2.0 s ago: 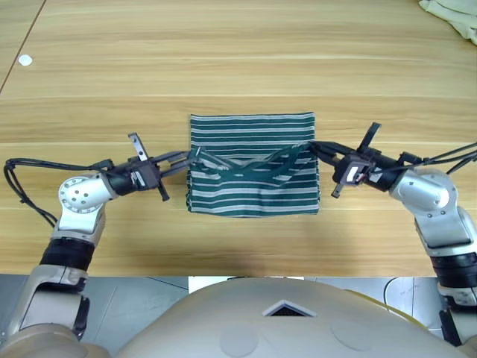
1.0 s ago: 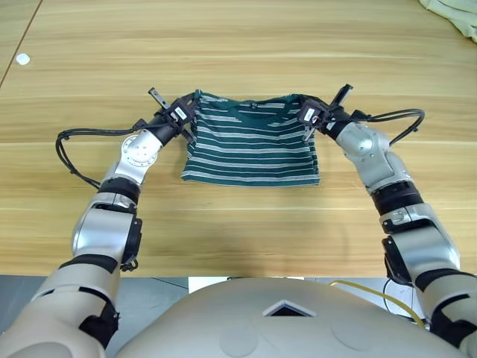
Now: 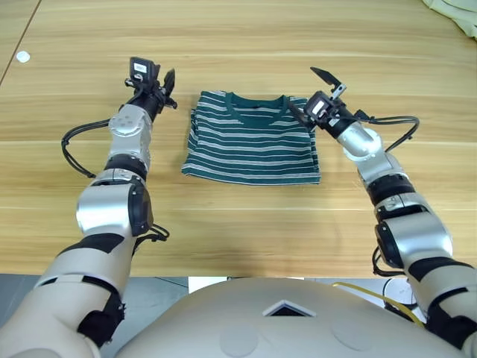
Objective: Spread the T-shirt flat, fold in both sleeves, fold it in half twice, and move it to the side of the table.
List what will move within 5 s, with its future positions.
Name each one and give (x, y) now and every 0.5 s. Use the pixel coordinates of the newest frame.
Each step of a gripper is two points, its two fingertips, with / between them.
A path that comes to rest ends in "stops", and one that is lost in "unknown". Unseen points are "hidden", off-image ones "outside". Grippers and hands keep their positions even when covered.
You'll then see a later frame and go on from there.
green and white striped T-shirt: (252, 140) (251, 164) (250, 183) (250, 183) (250, 183) (249, 183) (249, 183) (251, 184) (249, 199) (249, 201) (254, 188)
left gripper: (155, 67)/(174, 69) (148, 58)/(165, 61) (146, 52)/(162, 57) (159, 57)/(176, 67) (166, 62)/(182, 72) (167, 62)/(183, 72) (168, 62)/(184, 72) (170, 61)/(185, 72) (170, 60)/(186, 71) (173, 60)/(188, 71) (178, 62)/(193, 73)
right gripper: (310, 67)/(287, 102) (296, 131)/(281, 178) (292, 166)/(280, 219) (321, 106)/(300, 144) (321, 144)/(304, 180) (309, 168)/(297, 205) (325, 126)/(302, 170) (323, 122)/(303, 160) (302, 173)/(296, 205) (291, 172)/(286, 205) (282, 137)/(273, 171)

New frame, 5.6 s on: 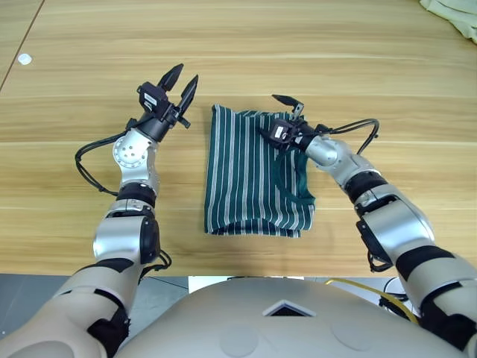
green and white striped T-shirt: (259, 173) (258, 170) (258, 168) (258, 168) (258, 167) (258, 167) (258, 167) (263, 172) (266, 186) (266, 178) (269, 168)
left gripper: (183, 63)/(198, 75) (197, 138)/(203, 154) (206, 195)/(206, 213) (209, 209)/(208, 225) (212, 204)/(213, 219) (212, 210)/(213, 219) (212, 214)/(212, 219) (209, 214)/(209, 219) (208, 227)/(208, 232) (206, 207)/(206, 211) (218, 159)/(219, 164)
right gripper: (271, 95)/(258, 129) (288, 150)/(279, 188) (294, 190)/(290, 229) (290, 198)/(287, 233) (290, 198)/(288, 226) (290, 211)/(289, 224) (289, 216)/(289, 222) (302, 216)/(302, 223) (309, 227)/(310, 234) (309, 206)/(309, 213) (310, 162)/(309, 168)

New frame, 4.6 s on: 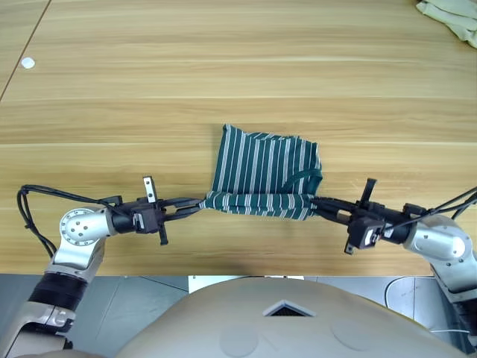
green and white striped T-shirt: (266, 175) (270, 166) (265, 160) (265, 143) (266, 142) (266, 142) (266, 142) (266, 142) (267, 140) stops
left gripper: (206, 201)/(206, 205) (221, 149)/(222, 154) (224, 139)/(225, 143) (214, 117)/(223, 126) (144, 9)/(162, 6) (218, 113)/(219, 119) (226, 132)/(227, 136) (226, 136)/(226, 139) (224, 147)/(223, 150) (205, 154)/(204, 157) (206, 150)/(205, 153)
right gripper: (309, 200)/(309, 207) (311, 152)/(309, 158) (298, 150)/(297, 155) (309, 114)/(302, 129) (332, 50)/(298, 78) (267, 104)/(259, 121) (252, 114)/(250, 122) (249, 124)/(249, 127) (249, 125)/(249, 129) (257, 119)/(257, 122) (269, 112)/(270, 116)

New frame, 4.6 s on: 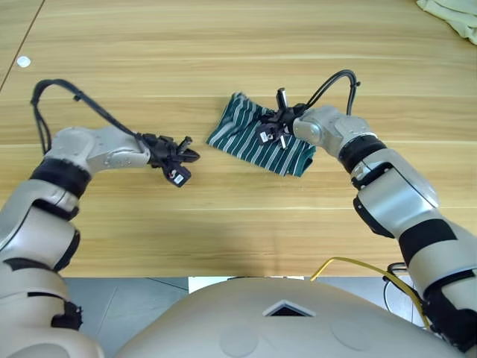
green and white striped T-shirt: (265, 137) (267, 137) (268, 136) (267, 137) (293, 132) (340, 128) (395, 144) (419, 151) (423, 152) stops
left gripper: (200, 155)/(199, 158) (208, 149)/(207, 152) (216, 141)/(216, 143) (214, 136)/(214, 139) (218, 135)/(219, 138) (223, 136)/(224, 138) (215, 136)/(216, 139) (195, 127)/(197, 129) (171, 116)/(174, 118) (131, 108)/(134, 108) (123, 110)/(126, 110)
right gripper: (259, 117)/(259, 121) (271, 111)/(272, 115) (275, 119)/(275, 122) (251, 118)/(251, 121) (270, 107)/(269, 110) (319, 97)/(317, 100) (379, 112)/(376, 115) (418, 124)/(416, 128) outside (320, 76)/(316, 77) (322, 94)/(318, 95)

